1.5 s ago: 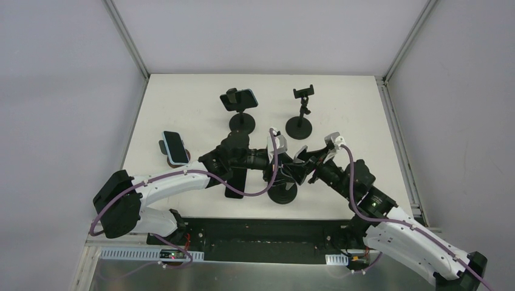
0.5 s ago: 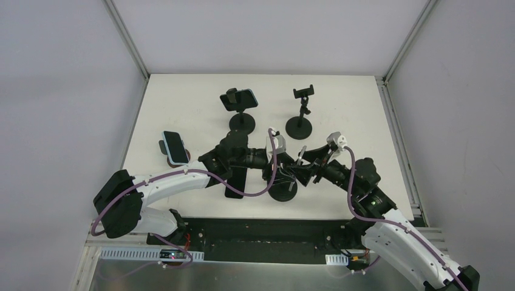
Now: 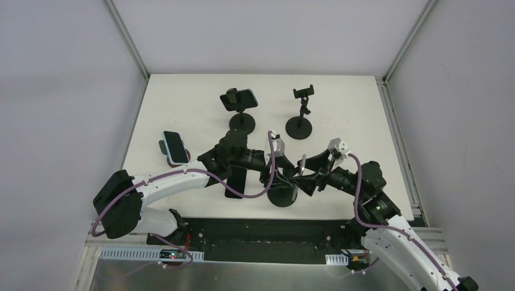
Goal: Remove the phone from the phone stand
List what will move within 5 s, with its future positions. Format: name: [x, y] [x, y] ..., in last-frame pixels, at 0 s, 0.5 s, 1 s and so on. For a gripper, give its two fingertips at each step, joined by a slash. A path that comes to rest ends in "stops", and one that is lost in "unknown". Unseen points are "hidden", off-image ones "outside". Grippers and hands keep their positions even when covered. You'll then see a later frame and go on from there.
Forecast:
black round-base phone stand with small clamp: [286, 188] [271, 178] [257, 168] [225, 147] [203, 130] [196, 120] [206, 103] [210, 112] stops
black phone with silver edge: [299, 176] [300, 177] [301, 178] [291, 174] [279, 173] [267, 177] stops
robot's left gripper: [295, 171]/[294, 184] [293, 162]/[295, 174] [270, 146]/[277, 158] [223, 122]/[235, 129] [187, 96]/[200, 96] [193, 87]/[206, 87] [198, 83]/[211, 83] [203, 85]/[217, 86] [190, 82]/[213, 82] [197, 98]/[215, 97] [200, 140]/[217, 141]
robot's right gripper: [290, 176]/[297, 162] [292, 189]/[295, 173] [295, 178]/[302, 168] [289, 161]/[305, 166] [263, 163]/[280, 163] [256, 170]/[276, 169] [260, 161]/[284, 161] [275, 166]/[299, 167] [284, 166]/[308, 168] [289, 167]/[312, 171] [298, 138]/[315, 150]

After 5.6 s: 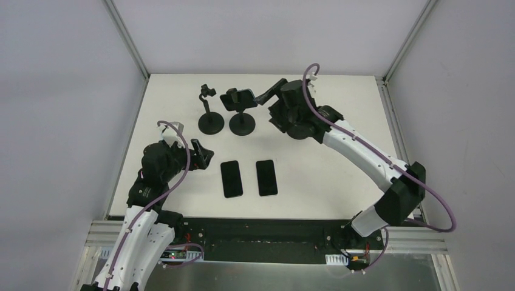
black round-base phone stand with wide clamp: [241, 114] [241, 114] [241, 114] [241, 114] [248, 119] [261, 135] [270, 158] [276, 184] [281, 203] stops
black phone in teal case: [239, 100] [239, 100] [239, 100] [239, 100] [244, 105] [256, 120] [271, 145] [287, 173] [299, 194] [297, 191] [296, 191]
robot's left gripper: [194, 149]/[212, 150] [179, 152]/[198, 151] [174, 152]/[195, 150] [174, 153]/[195, 150] [175, 154]/[195, 151] [177, 153]/[198, 151] [214, 145]/[229, 153] [262, 166]/[263, 184] [277, 175]/[273, 198] [286, 171]/[284, 194] [290, 176]/[289, 192]
robot's right gripper: [257, 99]/[272, 118] [247, 85]/[260, 106] [245, 89]/[259, 110] [240, 88]/[252, 105] [244, 91]/[255, 105] [257, 105]/[271, 116] [283, 134]/[297, 141] [285, 168]/[292, 164] [288, 179]/[290, 171] [285, 176]/[288, 170] [284, 174]/[287, 169]

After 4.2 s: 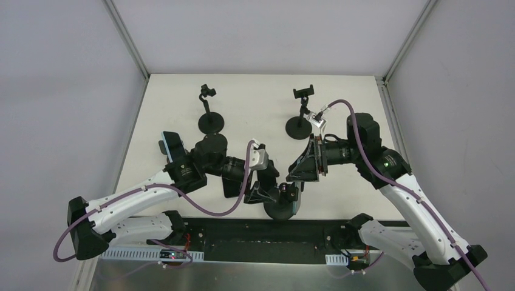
robot's left gripper: [280, 175]/[278, 198] [289, 172]/[287, 193] [290, 185]/[290, 187] [290, 183]/[289, 189] [288, 186]/[287, 191] [286, 188]/[285, 193] [284, 187]/[284, 193] [285, 188]/[284, 194] [285, 182]/[283, 194] [283, 175]/[282, 191] [283, 180]/[280, 198]
robot's right gripper: [287, 177]/[289, 170] [285, 175]/[288, 169] [283, 173]/[286, 168] [282, 167]/[288, 166] [282, 169]/[289, 171] [279, 175]/[286, 174] [278, 177]/[284, 174] [281, 189]/[285, 174] [277, 182]/[283, 171] [274, 172]/[280, 169] [277, 170]/[283, 167]

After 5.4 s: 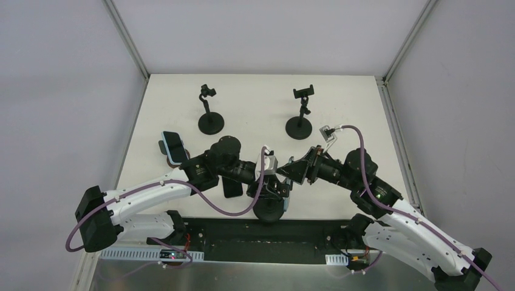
robot's left gripper: [284, 186]/[283, 193] [285, 190]/[284, 196] [285, 198]/[283, 204] stops
robot's right gripper: [277, 170]/[284, 166] [277, 173]/[284, 168] [276, 192]/[280, 172] [276, 196]/[279, 173] [278, 200]/[282, 174] [280, 202]/[285, 175] [277, 202]/[283, 175] [274, 196]/[282, 170] [278, 197]/[286, 171] [278, 199]/[285, 171] [278, 195]/[283, 174]

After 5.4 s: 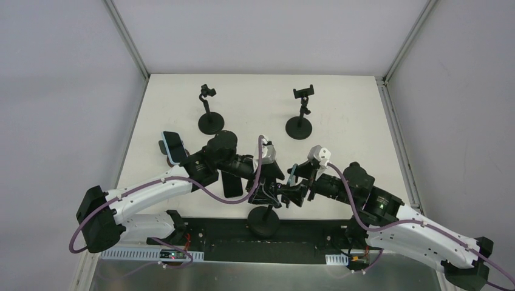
black round-base phone stand with wide clamp: [269, 211] [270, 209] [271, 207] [272, 205] [273, 204] [274, 202] [275, 200] [276, 199] [277, 197] [279, 195] [283, 191]
black phone in teal case: [290, 185] [290, 183] [290, 181] [291, 179] [291, 177] [291, 175] [292, 173] [292, 171] [293, 169] [293, 167] [297, 165]
robot's left gripper: [286, 177]/[281, 201] [282, 173]/[282, 196] [283, 166]/[286, 190] [289, 166]/[292, 190] [286, 171]/[288, 194] [284, 170]/[287, 194] [285, 169]/[288, 192] [284, 168]/[287, 192] [285, 162]/[287, 188] stops
robot's right gripper: [278, 189]/[287, 171] [278, 178]/[291, 164] [277, 174]/[290, 161] [275, 169]/[291, 159] [271, 172]/[285, 165] [271, 170]/[284, 166] [273, 167]/[285, 165] [273, 166]/[284, 166] [276, 164]/[291, 158] [280, 169]/[296, 159] [281, 170]/[298, 159]

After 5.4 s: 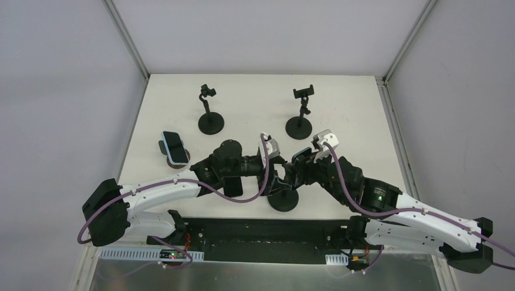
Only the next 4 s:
black phone with silver edge: [266, 178] [266, 178] [266, 178] [266, 178] [266, 178] [264, 177] [257, 175] stops
black round-base phone stand with wide clamp: [286, 188] [284, 189] [282, 190] [294, 187] [307, 183] [299, 178] [286, 177] stops
black phone in teal case: [299, 164] [301, 166] [303, 167] [310, 165] [319, 161] [306, 159] [296, 156] stops
robot's left gripper: [286, 160]/[292, 183] [293, 158]/[298, 181] [297, 164]/[300, 181] [306, 164]/[308, 182] [318, 159]/[317, 178] [298, 153]/[299, 172] [284, 152]/[287, 171] [286, 154]/[288, 174] [289, 157]/[289, 176]
robot's right gripper: [285, 164]/[303, 155] [285, 164]/[302, 155] [286, 166]/[303, 157] [294, 165]/[312, 158] [304, 163]/[323, 154] [286, 159]/[303, 148] [273, 159]/[290, 147] [277, 161]/[293, 149] [281, 159]/[296, 147]

